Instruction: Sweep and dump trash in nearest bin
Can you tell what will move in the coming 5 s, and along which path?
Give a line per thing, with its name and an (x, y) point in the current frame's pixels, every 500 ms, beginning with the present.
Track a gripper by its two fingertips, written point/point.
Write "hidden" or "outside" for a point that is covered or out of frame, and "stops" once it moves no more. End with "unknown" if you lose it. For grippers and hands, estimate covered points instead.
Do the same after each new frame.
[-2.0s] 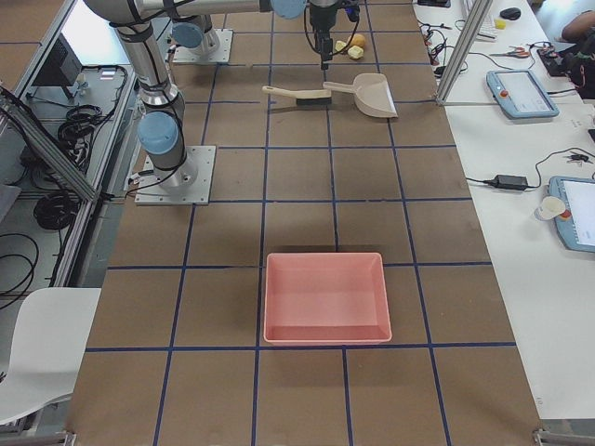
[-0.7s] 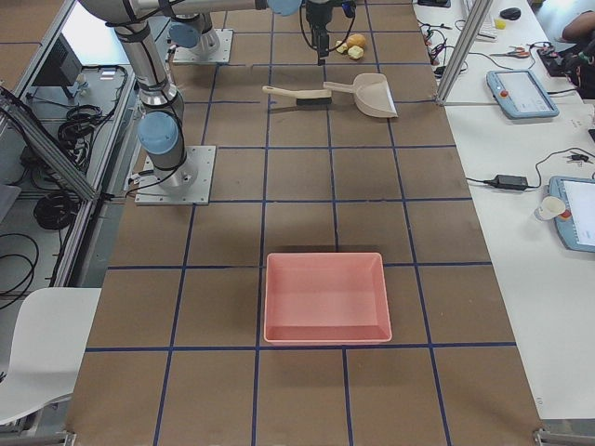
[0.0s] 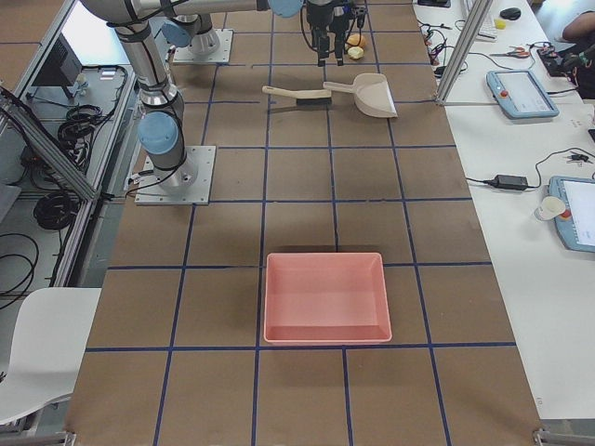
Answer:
beige dustpan: (370, 95) (370, 95) (370, 95) (370, 95) (372, 92) (378, 82) (385, 73) (382, 53) (378, 30) (367, 18) (352, 14)
robot's left gripper: (341, 55)/(339, 67) (336, 75)/(335, 88) (330, 82)/(330, 94) (331, 85)/(331, 95) (331, 88)/(331, 94) (335, 84)/(335, 89) (349, 59)/(349, 63) (354, 41)/(355, 45) (348, 9)/(347, 13) outside outside
robot's right gripper: (316, 48)/(321, 66) (315, 48)/(321, 66) (315, 50)/(320, 67) (315, 50)/(321, 67) (315, 49)/(321, 66) (315, 48)/(320, 66) (308, 52)/(312, 70) (297, 58)/(300, 75) (293, 64)/(296, 79) (282, 81)/(285, 96) (277, 88)/(280, 102)

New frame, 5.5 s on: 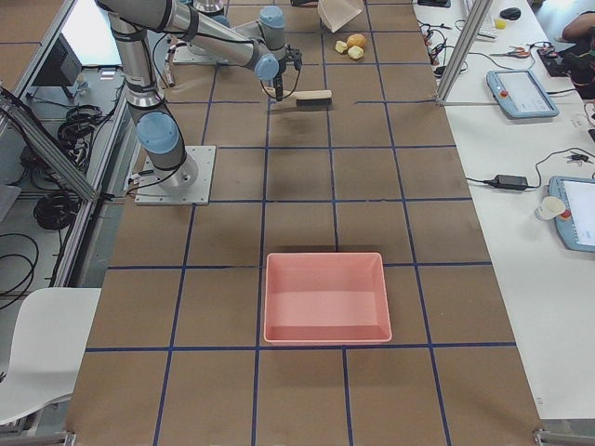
beige dustpan: (338, 9) (338, 13) (338, 17) (340, 20) (342, 23) stops
beige brush with black bristles: (303, 96) (308, 90) (313, 85) (321, 76) (330, 64) (336, 54) (341, 52) (345, 48) (346, 37) (342, 25) (334, 31)
round orange bun: (357, 41) (357, 41) (357, 41) (357, 41) (357, 41) (357, 41) (356, 40) (356, 36) (354, 21) (349, 15) (347, 15)
robot's left gripper: outside outside outside outside outside outside stops
robot's right gripper: (277, 91)/(279, 101) (277, 95)/(278, 99) (284, 88)/(285, 93) (293, 75)/(293, 79) (304, 51)/(302, 55) (312, 44)/(309, 47) (316, 44)/(314, 47) (322, 42)/(322, 46) (323, 38)/(325, 42) (317, 32)/(320, 35) (318, 31)/(321, 35)

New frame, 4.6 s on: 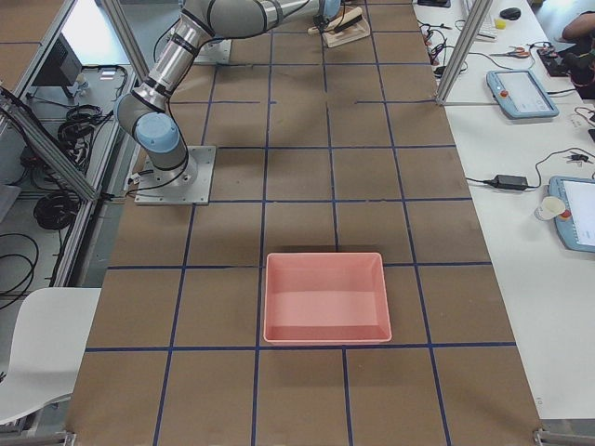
beige dustpan: (346, 26) (346, 25) (346, 24) (348, 24) (351, 24) (354, 23) (356, 20) (359, 17) (361, 15) hidden hidden
beige brush with black bristles: (340, 21) (332, 35) (323, 51) (314, 71) (306, 87) (301, 93) stops
round orange bun: (348, 14) (347, 15) (348, 16) (352, 16) (355, 16) (358, 16) (360, 12) (362, 9) (363, 6) hidden hidden
yellow food scrap: hidden hidden (334, 26) (336, 28) (339, 29) (342, 28) (344, 24) (347, 21) (349, 18) hidden hidden
pale bread chunk: hidden hidden (349, 27) (352, 28) (355, 28) (359, 27) (361, 24) (363, 20) (365, 17) hidden hidden
robot's left gripper: outside/(321, 1) outside outside outside/(323, 0) outside/(325, 1) outside outside outside outside outside outside
robot's right gripper: (318, 31)/(321, 35) (316, 33)/(318, 37) (295, 47)/(296, 51) (287, 70)/(287, 74) (278, 82)/(278, 86) (275, 89)/(275, 93) (274, 90)/(274, 94) (273, 93)/(273, 97) (274, 91)/(274, 98) (285, 78)/(287, 91) (303, 67)/(306, 82)

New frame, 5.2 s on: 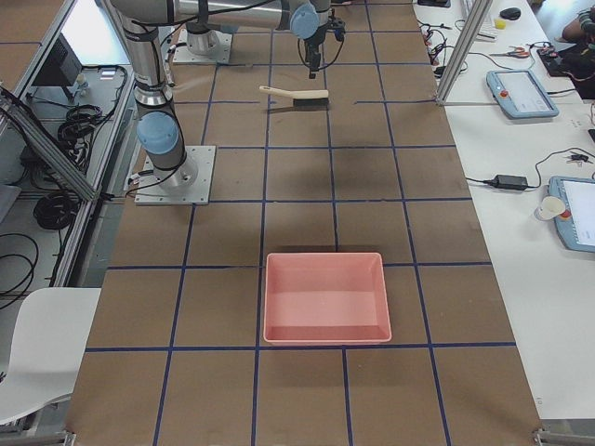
beige dustpan: hidden hidden hidden hidden hidden hidden hidden hidden (383, 17) (391, 44) (389, 63)
robot's left gripper: outside outside outside outside outside outside outside outside outside (365, 16)/(362, 19) (365, 40)/(363, 44)
robot's right gripper: (308, 63)/(312, 78) (321, 57)/(327, 74) (322, 59)/(329, 77) (326, 56)/(331, 74) (325, 55)/(328, 73) (321, 54)/(324, 72) (318, 54)/(322, 72) (318, 55)/(322, 73) (318, 55)/(321, 72) stops

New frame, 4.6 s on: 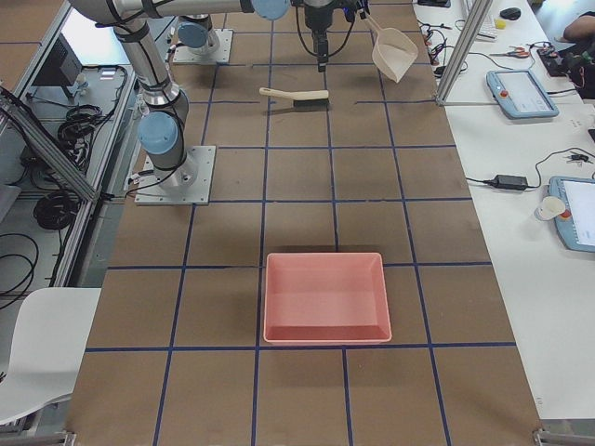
beige dustpan: (393, 51) (388, 68) (382, 85) (380, 84) (377, 86) (374, 89) (371, 92) (369, 95) stops
robot's left gripper: (366, 24)/(363, 27) (363, 45)/(361, 49) (354, 57)/(352, 61) (350, 59)/(348, 63) (345, 61)/(344, 66) (338, 66)/(337, 71) (337, 69)/(336, 74) (336, 73)/(335, 78) (336, 74)/(335, 78) (338, 67)/(336, 76) (344, 41)/(342, 54)

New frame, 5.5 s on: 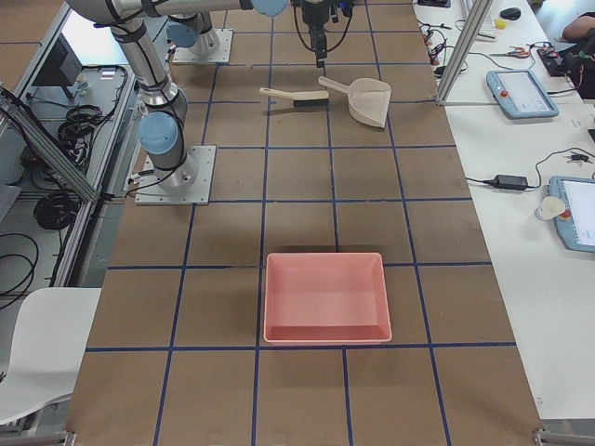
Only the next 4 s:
robot's left gripper: (337, 7)/(334, 20) outside outside stops

